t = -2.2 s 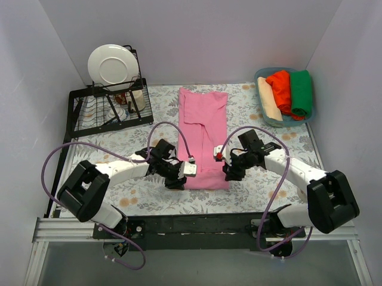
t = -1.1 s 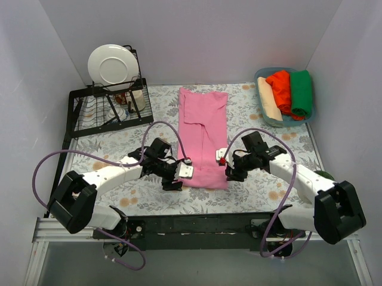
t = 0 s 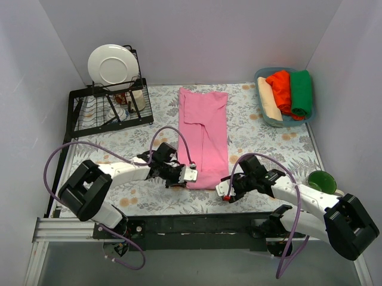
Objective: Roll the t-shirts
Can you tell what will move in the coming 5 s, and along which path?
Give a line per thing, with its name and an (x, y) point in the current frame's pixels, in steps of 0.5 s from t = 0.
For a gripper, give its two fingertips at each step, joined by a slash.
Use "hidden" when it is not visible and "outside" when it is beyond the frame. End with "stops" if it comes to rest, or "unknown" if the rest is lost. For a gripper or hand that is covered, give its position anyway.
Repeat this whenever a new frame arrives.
robot's left gripper: (186, 186)/(185, 187) (187, 181)/(187, 182) (187, 177)/(187, 178) (186, 177)/(186, 177) (181, 180)/(181, 180) (184, 175)/(183, 176) (184, 171)/(184, 172) (184, 160)/(185, 163) (191, 172)/(190, 181) (191, 179)/(190, 189) (193, 183)/(192, 184)
robot's right gripper: (225, 195)/(221, 184) (224, 191)/(221, 179) (221, 193)/(219, 175) (219, 180)/(219, 175) (220, 185)/(220, 184) (224, 182)/(223, 182) (224, 178)/(224, 178) (225, 177)/(225, 177) (224, 175)/(224, 175) (223, 176)/(223, 176) (228, 176)/(225, 163)

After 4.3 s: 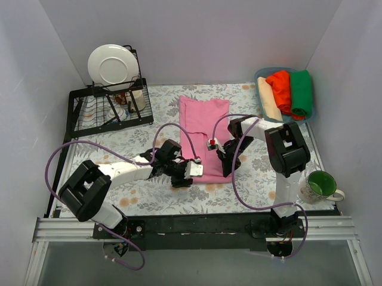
robot's left gripper: (192, 176)/(191, 186) (192, 182)/(192, 185) (191, 186)/(191, 188) (193, 178)/(193, 179) (193, 175)/(193, 176) (189, 170)/(188, 182) (190, 175)/(189, 192) (190, 180)/(190, 182) (189, 182)/(189, 183) (189, 179)/(189, 179) (182, 162)/(188, 171)
robot's right gripper: (224, 176)/(223, 176) (225, 181)/(222, 173) (232, 177)/(230, 156) (224, 196)/(219, 176) (220, 189)/(218, 175) (215, 177)/(215, 177) (217, 181)/(217, 181) (217, 183)/(217, 183) (222, 180)/(222, 180) (221, 179)/(221, 179) (219, 173)/(219, 173)

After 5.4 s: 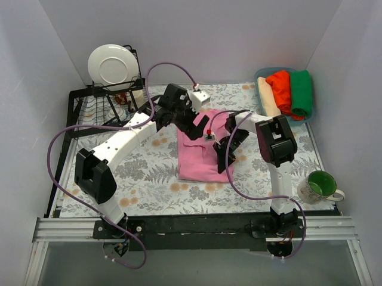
robot's left gripper: (188, 121)/(202, 135) (190, 163)/(193, 185) (189, 165)/(189, 186) (189, 174)/(189, 189) (188, 178)/(188, 180) (186, 176)/(186, 178) (193, 174)/(193, 175) (189, 169)/(189, 169) (179, 168)/(182, 181) (183, 166)/(184, 184) (185, 173)/(185, 174)
robot's right gripper: (219, 172)/(218, 172) (219, 170)/(219, 170) (217, 167)/(217, 167) (217, 167)/(217, 167) (217, 167)/(217, 167) (225, 162)/(225, 143) (220, 185)/(218, 166) (217, 185)/(215, 167) (214, 173)/(214, 173) stops

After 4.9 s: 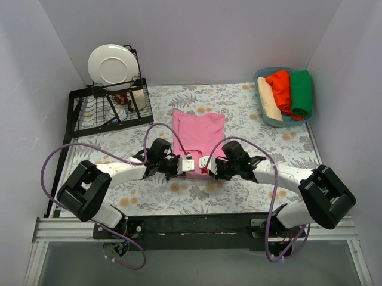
pink t-shirt: (199, 147) (197, 149) (197, 150) (196, 150) (196, 149) (195, 149) (195, 149) (195, 148) (195, 147) (194, 151) (193, 152)
robot's left gripper: (185, 173)/(185, 175) (183, 174)/(183, 175) (180, 174)/(181, 174) (178, 167)/(179, 169) (180, 148)/(183, 162) (186, 158)/(186, 175) (183, 160)/(183, 176) (184, 167)/(184, 174) (184, 167)/(184, 169) (185, 173)/(185, 174) (183, 169)/(184, 173)
robot's right gripper: (213, 174)/(213, 174) (213, 167)/(213, 167) (212, 172)/(212, 172) (209, 167)/(209, 167) (208, 166)/(208, 166) (208, 166)/(208, 166) (208, 166)/(208, 166) (208, 166)/(208, 166) (222, 157)/(222, 142) (216, 175)/(213, 156) (209, 168)/(209, 168)

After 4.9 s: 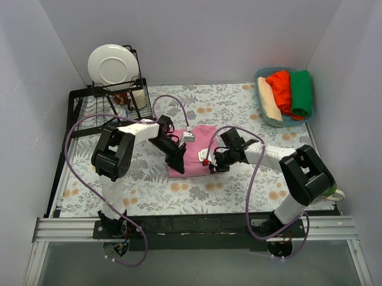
pink t-shirt: (193, 153) (192, 151) (194, 154) (195, 160) stops
robot's left gripper: (184, 170)/(184, 173) (178, 167)/(179, 176) (179, 173)/(180, 175) (180, 179)/(180, 180) (176, 173)/(177, 174) (181, 157)/(183, 178) (188, 163)/(194, 185) (183, 168)/(185, 189) (180, 173)/(181, 192) (182, 172)/(182, 175) (181, 173)/(181, 176)
robot's right gripper: (210, 171)/(210, 168) (208, 167)/(208, 166) (209, 168)/(208, 167) (214, 177)/(214, 176) (211, 175)/(211, 174) (211, 173)/(211, 173) (211, 173)/(211, 173) (211, 173)/(211, 173) (211, 173)/(211, 173) (212, 173)/(212, 172) (223, 168)/(224, 149)

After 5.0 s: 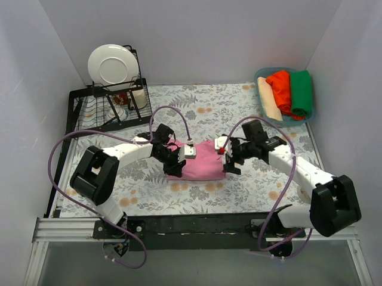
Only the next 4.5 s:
robot's left gripper: (182, 174)/(182, 177) (183, 178)/(183, 180) (181, 174)/(181, 177) (178, 151)/(181, 162) (180, 153)/(180, 172) (187, 155)/(184, 173) (184, 165)/(182, 181) (183, 166)/(182, 175) (184, 162)/(183, 165) (185, 163)/(185, 165)
robot's right gripper: (222, 170)/(221, 151) (215, 187)/(210, 168) (210, 176)/(210, 175) (211, 171)/(211, 171) (211, 167)/(211, 167) (211, 167)/(211, 167) (211, 167)/(211, 167) (211, 167)/(211, 167) (218, 159)/(219, 151) (217, 177)/(214, 158)

